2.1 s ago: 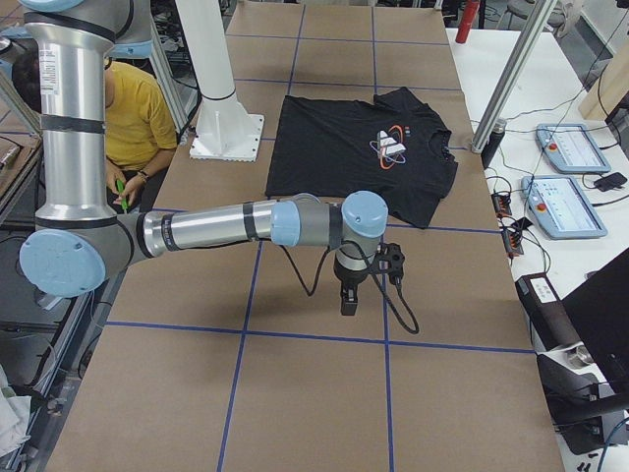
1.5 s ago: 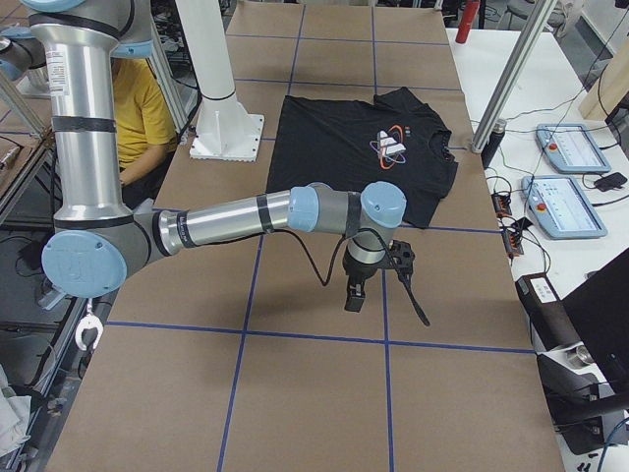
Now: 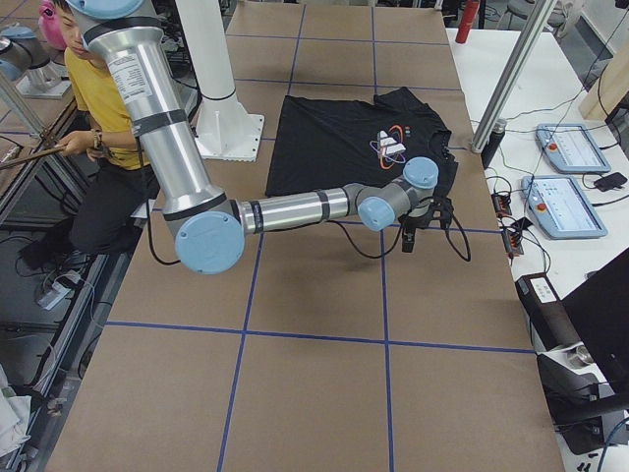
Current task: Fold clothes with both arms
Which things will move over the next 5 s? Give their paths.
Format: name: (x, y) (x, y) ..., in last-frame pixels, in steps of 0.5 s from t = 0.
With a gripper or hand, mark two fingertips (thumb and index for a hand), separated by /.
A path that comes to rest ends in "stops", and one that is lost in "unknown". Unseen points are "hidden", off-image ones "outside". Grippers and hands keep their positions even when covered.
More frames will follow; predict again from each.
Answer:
reacher tool with green handle: (22, 159) (21, 160) (20, 161) (25, 172) (31, 183) (41, 189) (48, 200) (47, 208) (36, 193) (25, 167) (27, 128)
hand on the left: (97, 153)/(93, 161) (96, 143)/(91, 151) (94, 133)/(89, 140) (94, 130)/(89, 138) (94, 128)/(88, 135) (93, 133)/(86, 140) (91, 138)/(82, 143) (91, 140)/(80, 145) (94, 144)/(85, 149) (92, 147)/(84, 153) (96, 153)/(91, 160)
hand on the right: (58, 146)/(59, 153) (56, 144)/(57, 152) (55, 143)/(55, 151) (56, 147)/(57, 155) (58, 152)/(59, 160) (62, 157)/(63, 165) (65, 162)/(64, 171) (64, 166)/(62, 174) (62, 163)/(61, 172) (64, 158)/(63, 166) (69, 141)/(65, 149)
robot's right gripper: (410, 221)/(408, 246) (425, 208)/(422, 230) (431, 210)/(428, 230) (430, 215)/(429, 234) (428, 218)/(427, 233) (427, 221)/(426, 230) (428, 211)/(428, 211) (410, 176)/(410, 176) (406, 153)/(406, 153) (406, 153)/(406, 153) (408, 147)/(405, 155)

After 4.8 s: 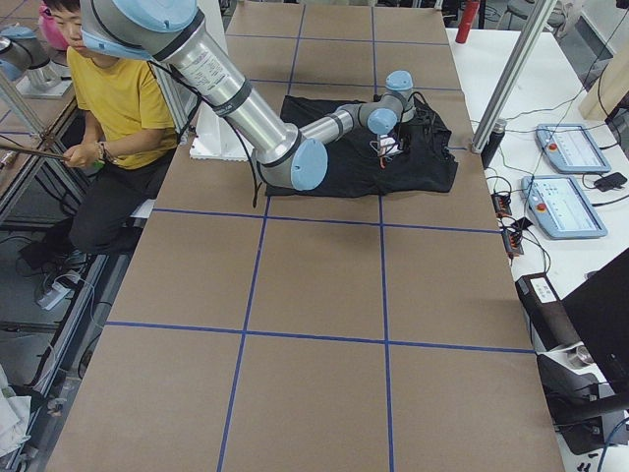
reacher tool with green handle: (18, 149) (46, 84) (41, 88) (32, 100) (23, 112) (24, 109) (27, 103) (25, 107) (22, 116) (20, 122) (20, 123)
hand on the left: (91, 149)/(83, 156) (107, 159)/(109, 168) (105, 154)/(106, 162) (101, 147)/(100, 154) (97, 140)/(93, 147) (97, 141)/(95, 148) (99, 144)/(99, 151) (97, 146)/(95, 153) (94, 146)/(88, 155) (94, 146)/(87, 155) (97, 146)/(95, 155)
hand on the right: (66, 154)/(65, 162) (75, 114)/(67, 120) (69, 111)/(61, 118) (61, 113)/(55, 121) (53, 116)/(49, 123) (53, 113)/(49, 121) (54, 110)/(50, 118) (54, 113)/(50, 121) (55, 120)/(50, 128) stops
robot's left gripper: outside (376, 10)/(370, 17) (391, 50)/(386, 56) (402, 74)/(397, 80) (405, 81)/(400, 86) (405, 84)/(402, 89) (406, 86)/(403, 90) (405, 88)/(405, 88) (403, 85)/(403, 85) (403, 103)/(403, 103) (413, 111)/(413, 111)
robot's right gripper: (408, 152)/(407, 154) (401, 135)/(396, 151) (377, 140)/(371, 159) (367, 147)/(360, 168) stops

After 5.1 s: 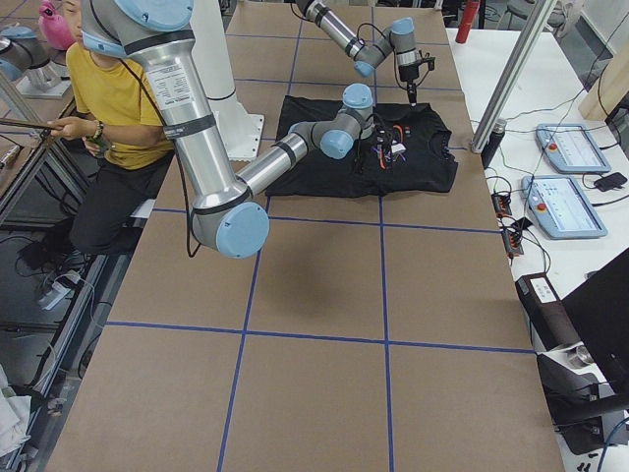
reacher tool with green handle: (20, 124) (20, 119) (20, 118) (34, 119) (61, 120) (88, 120) (89, 142) (92, 164) (105, 182) (111, 185) (114, 186)
hand on the left: (97, 147)/(97, 154) (92, 145)/(89, 153) (89, 144)/(82, 153) (84, 138)/(76, 148) (79, 127)/(72, 136) (73, 118)/(68, 126) (93, 150)/(92, 159) (110, 179)/(112, 188) (88, 173)/(93, 180) (94, 178)/(97, 185) (97, 180)/(100, 186)
hand on the right: (53, 123)/(50, 131) (54, 121)/(51, 130) (55, 121)/(51, 130) (65, 131)/(60, 140) (83, 150)/(79, 158) (101, 168)/(96, 175) (101, 157)/(96, 163) (103, 149)/(97, 155) (119, 175)/(114, 180) (125, 177)/(121, 183) (128, 177)/(124, 184)
robot's left gripper: (414, 111)/(414, 111) (413, 113)/(412, 114) (399, 100)/(398, 103) (377, 81)/(375, 81) (371, 70)/(369, 68) (372, 68)/(370, 66) (368, 65)/(366, 63) (366, 65)/(364, 63) (348, 66)/(352, 65) (308, 79)/(314, 82) (288, 88)/(294, 93)
robot's right gripper: (368, 153)/(360, 173) (368, 153)/(360, 173) (357, 154)/(346, 173) (312, 167)/(296, 185) (283, 176)/(267, 191) (275, 183)/(260, 196) (271, 188)/(264, 194) (266, 191)/(266, 191) (258, 187)/(258, 187) stops

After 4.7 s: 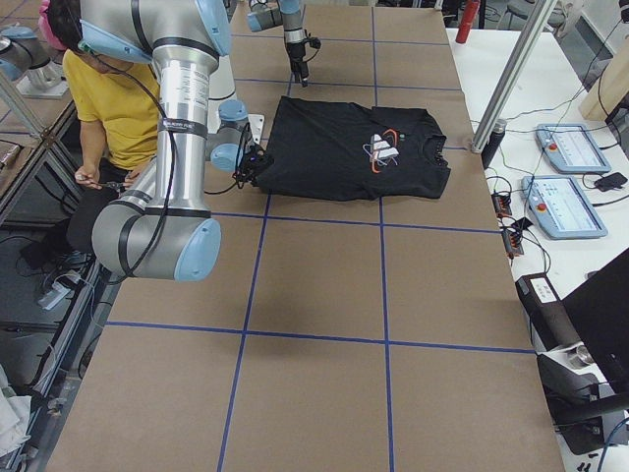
hand on the left: (96, 180)/(99, 187) (98, 180)/(101, 186) (99, 181)/(101, 187) (101, 181)/(100, 187) (101, 181)/(100, 187) (100, 180)/(100, 186) (98, 178)/(99, 184) (94, 176)/(95, 182) (88, 174)/(89, 180) stops
robot's left gripper: (298, 83)/(305, 87) (285, 90)/(290, 95) (281, 93)/(284, 98) (280, 95)/(282, 98) (278, 95)/(281, 99) (278, 96)/(280, 100) (278, 98)/(279, 100) (280, 99)/(280, 99) (281, 95)/(281, 95) (279, 83)/(279, 83) (280, 71)/(280, 71)

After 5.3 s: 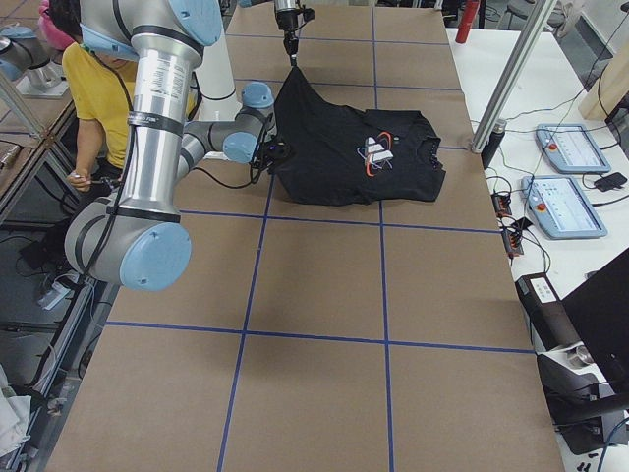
black printed T-shirt: (350, 150) (365, 149) (377, 148) (383, 150) (389, 152) (390, 153) stops
robot's left gripper: (292, 67)/(292, 67) (329, 71)/(329, 71) (364, 73)/(364, 73) (381, 70)/(381, 70) (401, 76)/(401, 76) (410, 85)/(410, 85) (410, 87)/(412, 88) (410, 83)/(417, 86) stops
robot's right gripper: (269, 172)/(269, 172) (311, 165)/(311, 165) (357, 169)/(357, 170) (390, 174)/(389, 174) (412, 179)/(412, 179) (419, 191)/(419, 191) (425, 191)/(422, 194) (425, 169)/(410, 183) (383, 178)/(363, 191) (364, 187)/(345, 200) (357, 192)/(340, 203)

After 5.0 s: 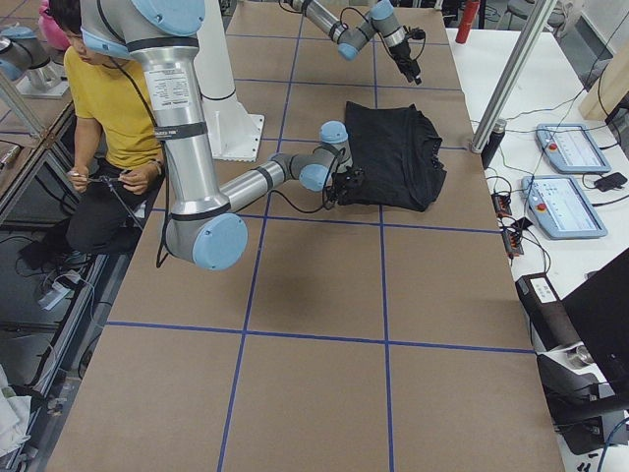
black printed T-shirt: (391, 157) (391, 157) (375, 161) (357, 164) (339, 168) (336, 168) (336, 168) (336, 168) (336, 168) (337, 168) (345, 165)
reacher tool with green handle: (122, 200) (123, 201) (123, 201) (122, 201) (122, 201) (121, 202) (120, 203) (105, 193) (67, 163) (35, 143) (40, 177)
hand on the left: (85, 179)/(85, 188) (85, 178)/(84, 187) (86, 178)/(84, 187) (87, 178)/(85, 187) (88, 178)/(86, 187) (92, 181)/(92, 190) (96, 184)/(97, 193) (97, 182)/(99, 191) (95, 170)/(95, 179) (92, 159)/(90, 168) (92, 152)/(86, 160)
hand on the right: (122, 174)/(120, 181) (123, 172)/(120, 180) (123, 173)/(120, 180) (124, 174)/(121, 181) (125, 175)/(122, 181) (121, 181)/(118, 189) (116, 188)/(114, 198) (111, 187)/(108, 199) (107, 170)/(101, 188) (102, 156)/(94, 176) (92, 154)/(87, 165)
robot's left gripper: (411, 82)/(418, 84) (411, 82)/(418, 84) (411, 82)/(418, 84) (406, 79)/(413, 80) (393, 79)/(400, 79) (373, 86)/(380, 86) (348, 103)/(354, 106) (341, 109)/(346, 113) (341, 111)/(345, 115) (343, 113)/(346, 115) (358, 106)/(358, 106)
robot's right gripper: (358, 192)/(340, 203) (351, 197)/(343, 202) (344, 198)/(343, 198) (304, 181)/(304, 182) (249, 160)/(242, 164) (255, 151)/(235, 160) (314, 145)/(293, 156) (337, 144)/(317, 156) stops

